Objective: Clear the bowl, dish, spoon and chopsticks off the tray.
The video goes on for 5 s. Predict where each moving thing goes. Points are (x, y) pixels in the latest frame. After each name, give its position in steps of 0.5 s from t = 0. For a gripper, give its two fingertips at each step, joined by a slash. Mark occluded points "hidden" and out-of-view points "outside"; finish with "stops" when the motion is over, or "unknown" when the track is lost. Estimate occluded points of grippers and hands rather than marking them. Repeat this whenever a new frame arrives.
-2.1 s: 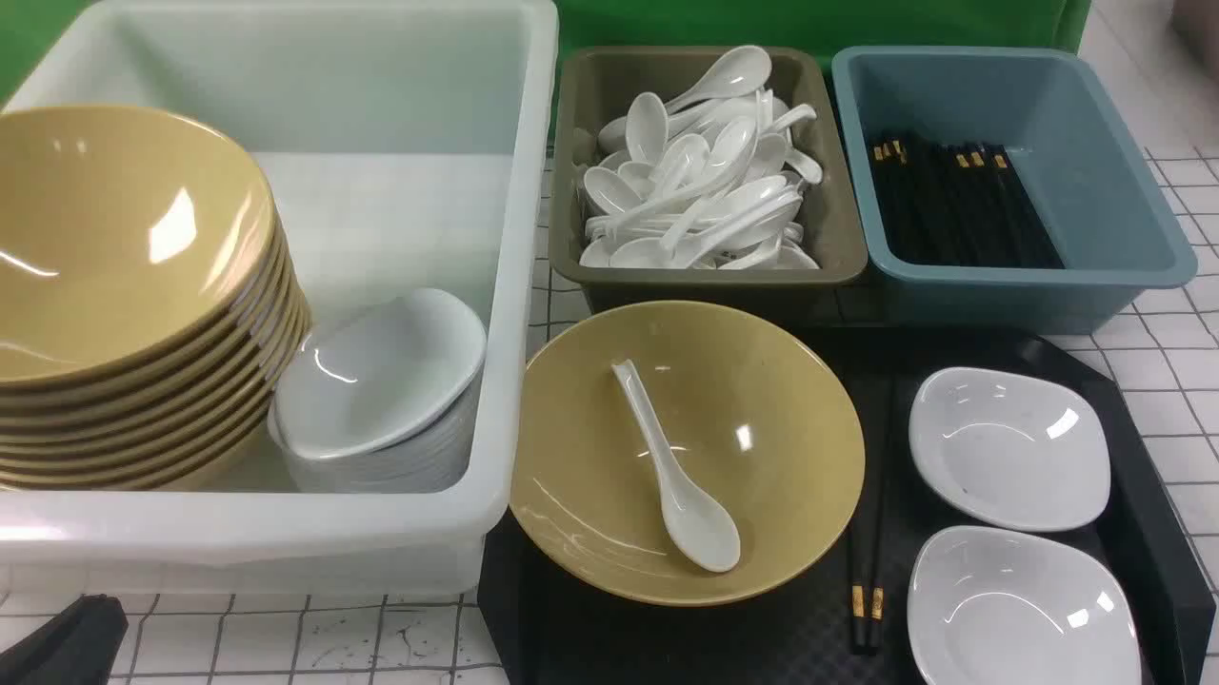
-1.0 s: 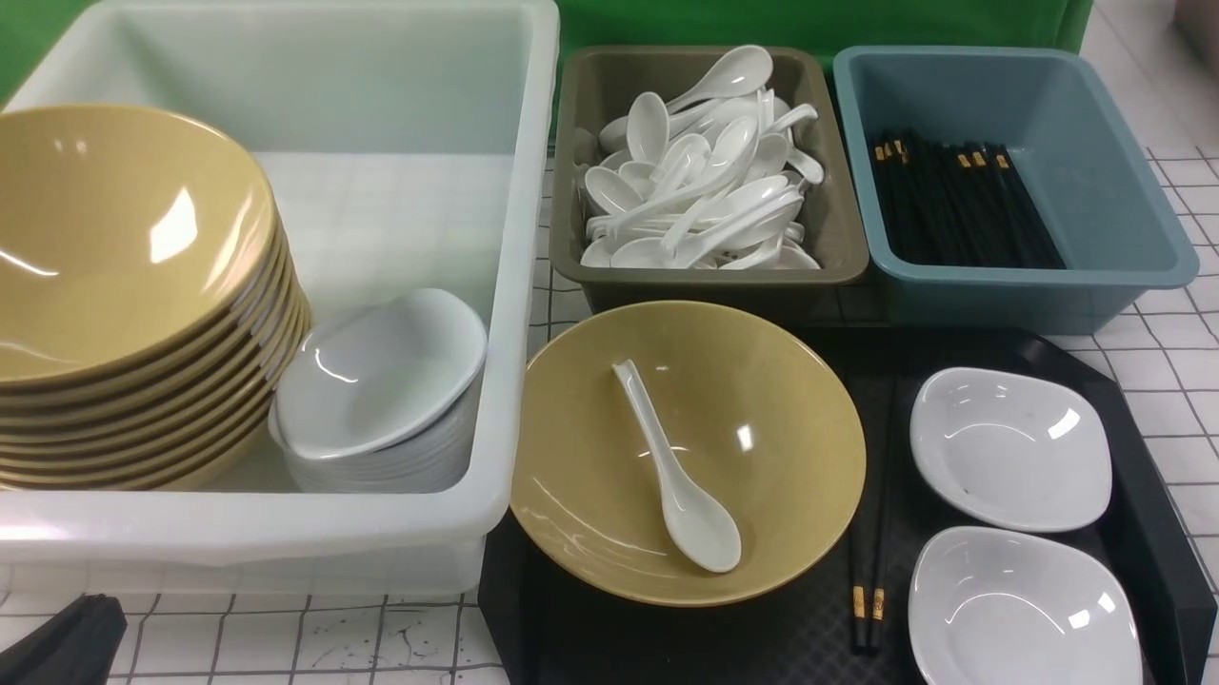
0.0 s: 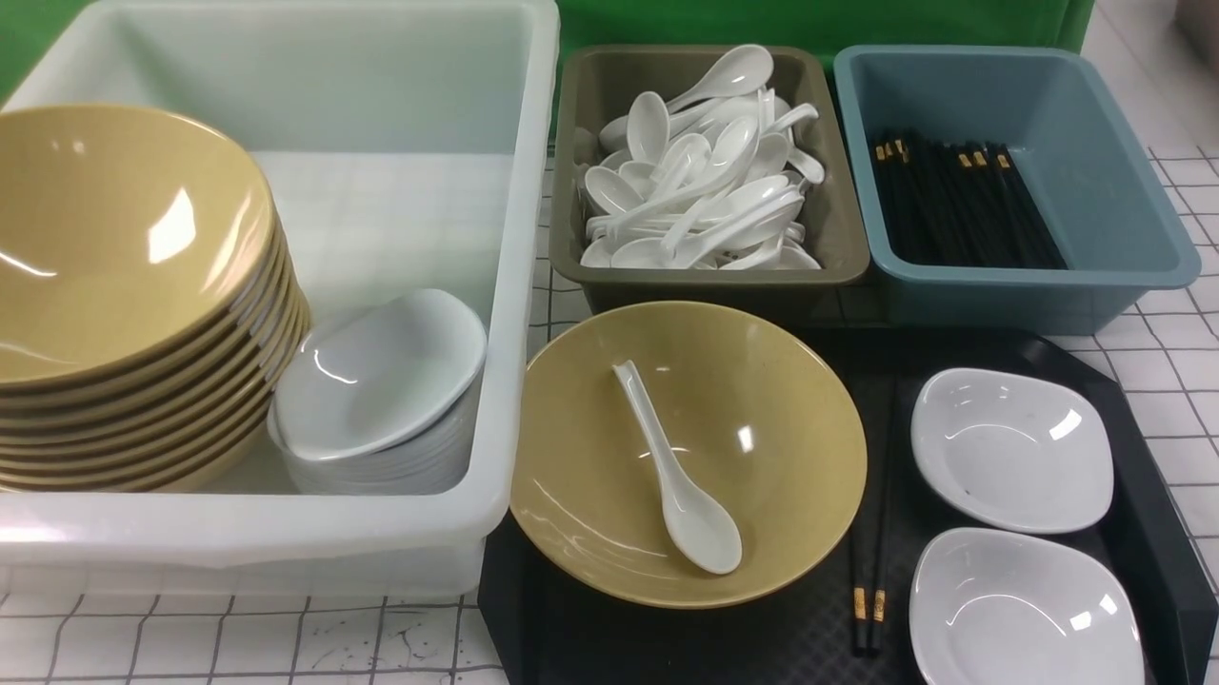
white soup spoon: (680, 472) (680, 472) (680, 472) (703, 357) (733, 202) (760, 67) hidden hidden hidden (712, 188) (712, 188)
large tan bowl: (688, 453) (688, 453) (688, 453) (688, 453) (688, 453) (691, 454) (719, 464) (746, 475) (769, 483) (775, 482) (791, 465)
robot's left gripper: outside (271, 117)/(271, 117) (643, 409)/(669, 423) (631, 476)/(697, 507) (719, 423)/(728, 427) (714, 115)/(728, 119) (692, 240)/(717, 250) (851, 525)/(851, 525) (701, 324)/(754, 374) (642, 383)/(678, 416) (681, 329)/(685, 331)
robot's right gripper: outside outside outside (1195, 578)/(1202, 575) (1191, 581)/(1199, 577) (1191, 564)/(1199, 560) (1191, 564)/(1198, 560) (1189, 564)/(1198, 560) (1188, 565)/(1198, 560) (1178, 579)/(1190, 573) (1177, 578)/(1190, 571)

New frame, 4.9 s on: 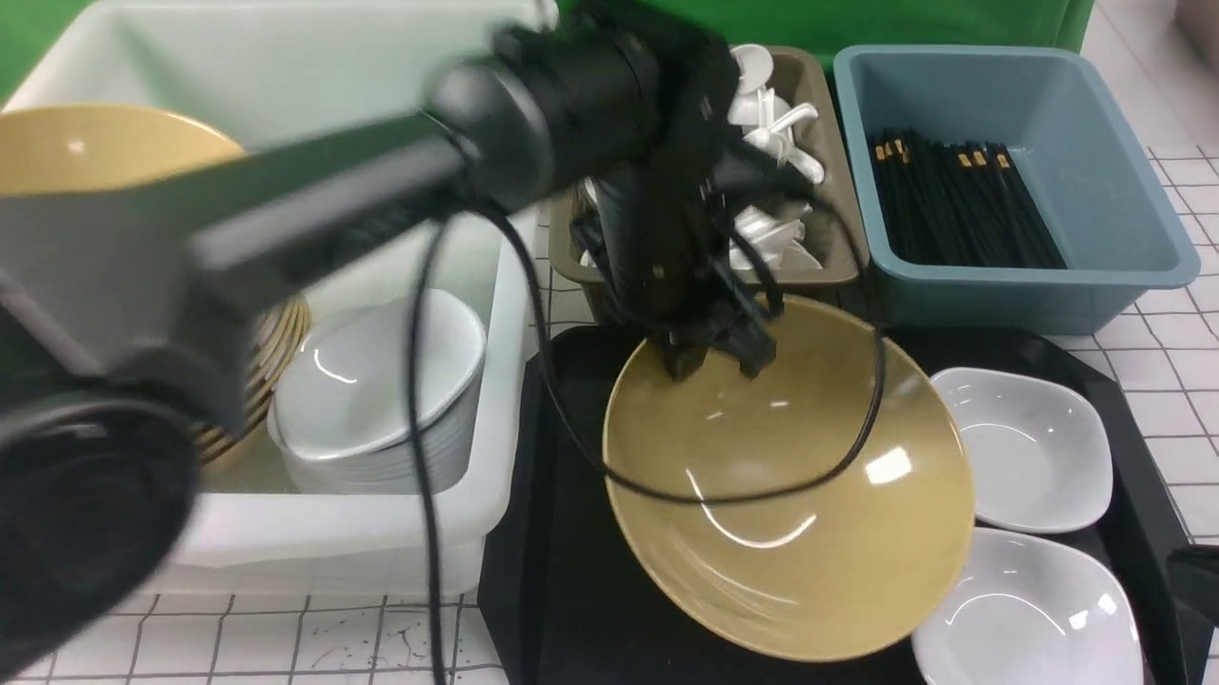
large tan bowl: (789, 478) (701, 342) (175, 57) (67, 219) stops
small white dish: (1025, 616) (1025, 616) (1025, 616) (1025, 616) (1025, 616) (996, 613) (729, 274) (381, 333) (368, 371) stops
robot's left gripper: (674, 350)/(682, 355) (697, 247)/(700, 248) outside outside outside outside outside outside outside stops
robot's right gripper: (1177, 578)/(1190, 571) (1176, 578)/(1190, 571) (1175, 577)/(1190, 569) (1131, 573)/(1167, 566) (1080, 657)/(1163, 656) (1068, 606)/(1092, 607) (796, 244)/(807, 242) (452, 280)/(466, 275) (488, 259)/(538, 229) (993, 419)/(1034, 424) (1046, 513)/(1113, 541)

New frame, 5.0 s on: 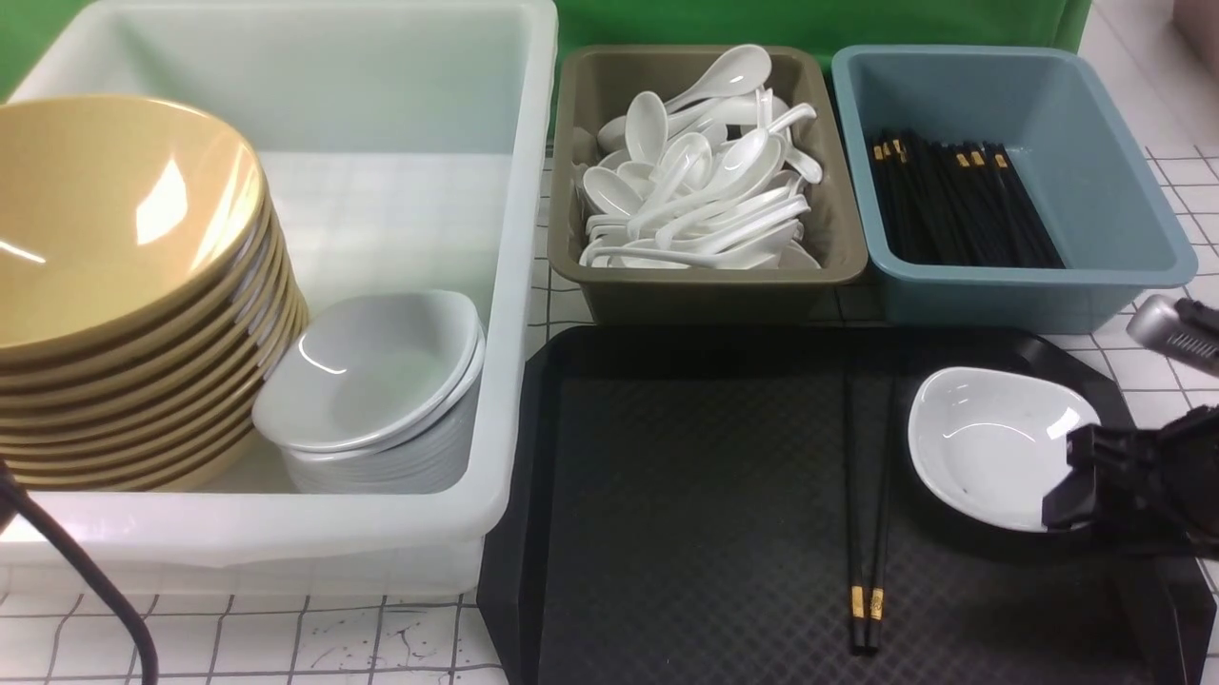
small white dish: (1006, 449) (927, 345) (770, 263) (387, 285) (375, 361) stops
black chopstick with gold band: (884, 514) (886, 515) (888, 516) (888, 516) (888, 514) (890, 509) (892, 503) (1057, 339) (1004, 124) (990, 200) (987, 208)
black chopstick with gold band: (853, 512) (853, 512) (853, 512) (853, 512) (848, 512) (823, 514) (799, 517) (785, 519) stops
robot's left gripper: outside outside outside outside outside outside outside outside (320, 429)/(320, 429) (649, 451)/(655, 462) (830, 504)/(822, 567)
robot's right gripper: (1046, 513)/(1113, 541) (1015, 459)/(1031, 467) (830, 229)/(839, 230) (463, 284)/(477, 284) (479, 312)/(536, 302) (917, 600)/(963, 583) (907, 590)/(929, 582) (1063, 414)/(1076, 407) (1014, 186)/(1025, 184) (953, 231)/(993, 229) outside

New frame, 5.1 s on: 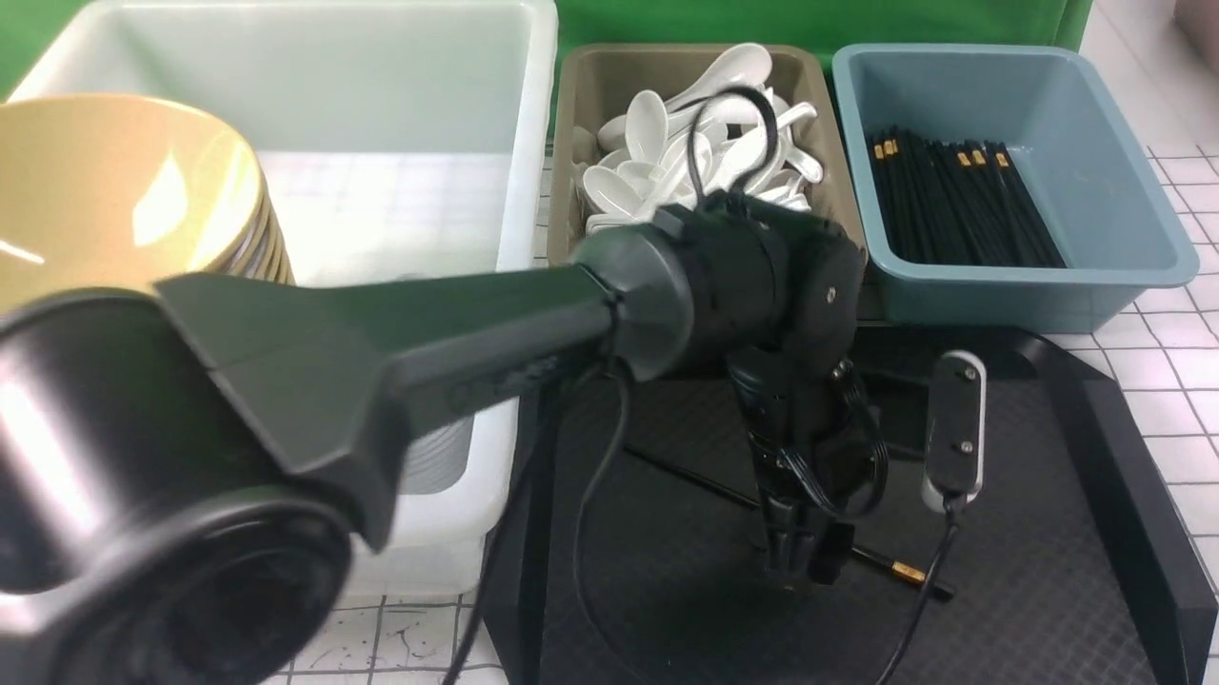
black chopstick with gold band: (785, 519) (773, 542) (813, 472) (910, 275) (984, 126) (971, 165) (960, 196) stops
robot's left gripper: (833, 512)/(823, 569) (812, 554)/(811, 557) (870, 458)/(871, 460) (1109, 6)/(1111, 7) (988, 132)/(991, 133) (982, 104)/(1008, 116) outside (415, 161)/(416, 162) (286, 418)/(287, 419) outside (105, 598)/(106, 598)

